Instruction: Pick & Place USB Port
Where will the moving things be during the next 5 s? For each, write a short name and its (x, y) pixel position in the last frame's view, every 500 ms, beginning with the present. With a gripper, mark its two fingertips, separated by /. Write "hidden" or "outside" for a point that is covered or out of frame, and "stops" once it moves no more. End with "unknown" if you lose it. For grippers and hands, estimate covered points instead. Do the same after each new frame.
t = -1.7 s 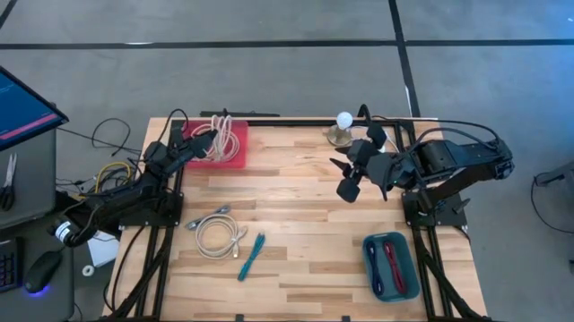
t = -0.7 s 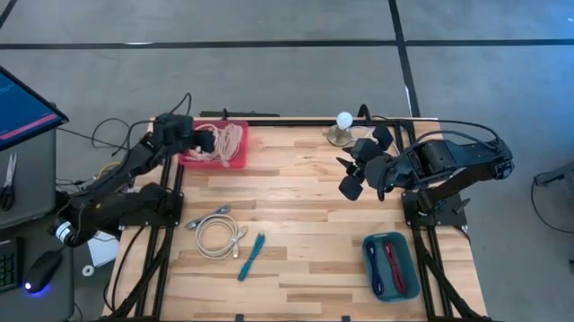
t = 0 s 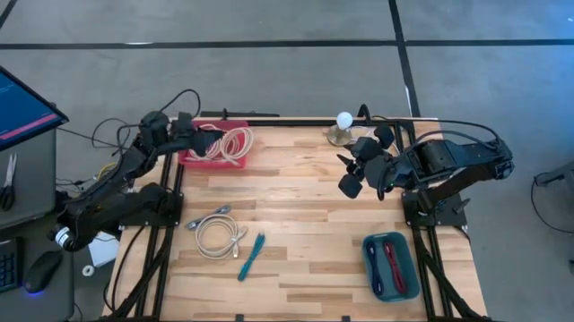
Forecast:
robot's left gripper: (222, 133)/(223, 134) (212, 136)/(211, 139) (218, 153)/(216, 157) (215, 169)/(214, 174) (198, 169)/(196, 175) (204, 175)/(203, 180) stops
robot's right gripper: (338, 155)/(343, 148) (337, 160)/(342, 151) (334, 178)/(338, 169) (331, 180)/(335, 171) (329, 179)/(332, 170) (320, 181)/(324, 172) (290, 219)/(289, 209) (277, 223)/(274, 210) (265, 231)/(260, 217) (263, 246)/(258, 233) (258, 245)/(253, 232)

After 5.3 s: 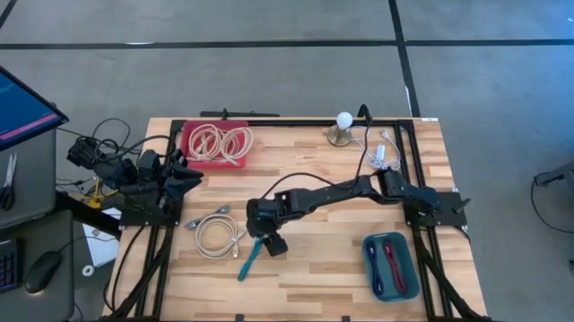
teal USB cable: (252, 257) (249, 255) (247, 254) (244, 249) (244, 230) (254, 216) (283, 206) (323, 202) (366, 224) (393, 255) (391, 265)
robot's right gripper: (259, 246)/(254, 233) (260, 250)/(256, 238) (256, 243)/(256, 242) (261, 239)/(261, 239) (260, 219)/(260, 219) (275, 207)/(275, 207) (306, 200)/(306, 199) (348, 197)/(348, 196) (393, 228)/(393, 228) (421, 269)/(421, 269) (417, 279)/(418, 278)

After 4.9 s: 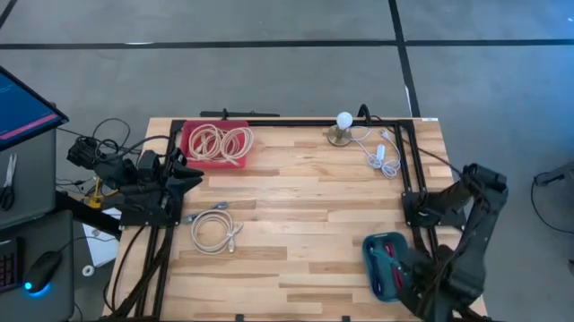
teal USB cable: (392, 263) (388, 270) (386, 274) stops
robot's left gripper: (203, 175)/(202, 180) (203, 175)/(202, 180) (203, 175)/(202, 180) (203, 175)/(202, 180) (203, 175)/(202, 180) (203, 175)/(202, 180) (211, 178)/(210, 183) (213, 189)/(213, 194) (211, 218)/(209, 223) (216, 207)/(214, 211) (223, 206)/(220, 212)
robot's right gripper: (420, 277)/(420, 277) (411, 280)/(412, 279) (409, 282)/(414, 275) (380, 257)/(384, 249) (338, 214)/(341, 206) (300, 195)/(303, 187) (304, 178)/(307, 172) (313, 172)/(315, 167) (313, 165)/(316, 160) stops

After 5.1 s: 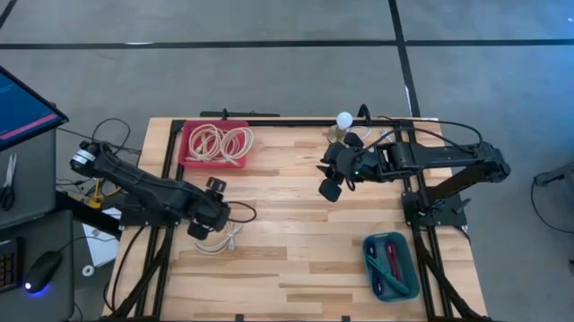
beige coiled cable: (214, 232) (214, 232) (214, 232) (215, 232) (218, 235) (222, 238) (230, 230) (244, 177) (211, 127) stops
robot's left gripper: (221, 203)/(217, 212) (221, 211)/(217, 219) (221, 212)/(218, 219) (230, 217)/(228, 224) (227, 217)/(224, 223) (228, 220)/(227, 223) (232, 222)/(232, 222) (233, 165)/(233, 165) (192, 116)/(192, 116) stops
robot's right gripper: (317, 167)/(320, 162) (318, 167)/(321, 162) (321, 175)/(323, 170) (337, 184)/(338, 178) (345, 191)/(345, 185) stops

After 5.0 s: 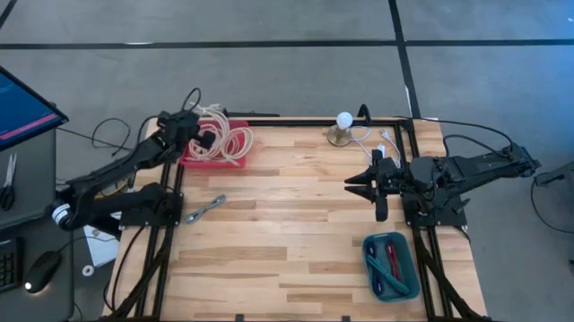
beige coiled cable: (210, 127) (208, 139) stops
robot's left gripper: (194, 120)/(194, 120) (195, 135)/(195, 135) (194, 134)/(199, 136) (220, 134)/(223, 138) (223, 165)/(224, 167) (213, 195)/(215, 199) (212, 205)/(216, 212) (209, 202)/(214, 210) (230, 205)/(234, 210) (210, 195)/(213, 199) (205, 186)/(209, 191)

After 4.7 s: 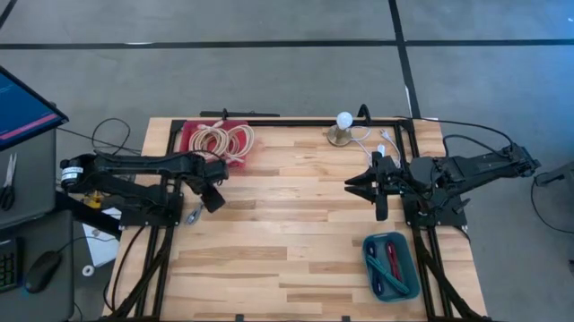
gray USB cable: (200, 207) (200, 207) (200, 207) (200, 207) (218, 203) (248, 185) (276, 186) (296, 183) (298, 183) (302, 188) (302, 191)
robot's left gripper: (208, 191)/(211, 195) (206, 188)/(210, 195) (206, 190)/(214, 198) (208, 195)/(212, 198) (227, 194)/(227, 194) (255, 176)/(256, 177) (283, 177)/(283, 178) (302, 175)/(303, 176) (305, 175)/(305, 176) (310, 180)/(310, 181) (311, 178)/(311, 179)
robot's right gripper: (345, 189)/(345, 184) (345, 189)/(345, 184) (345, 190)/(345, 184) (345, 190)/(345, 184) (345, 190)/(345, 184) (346, 191)/(346, 186) (346, 191)/(346, 185) (338, 190)/(339, 186) (315, 188)/(320, 177) (304, 186)/(308, 175) (304, 206)/(304, 197)

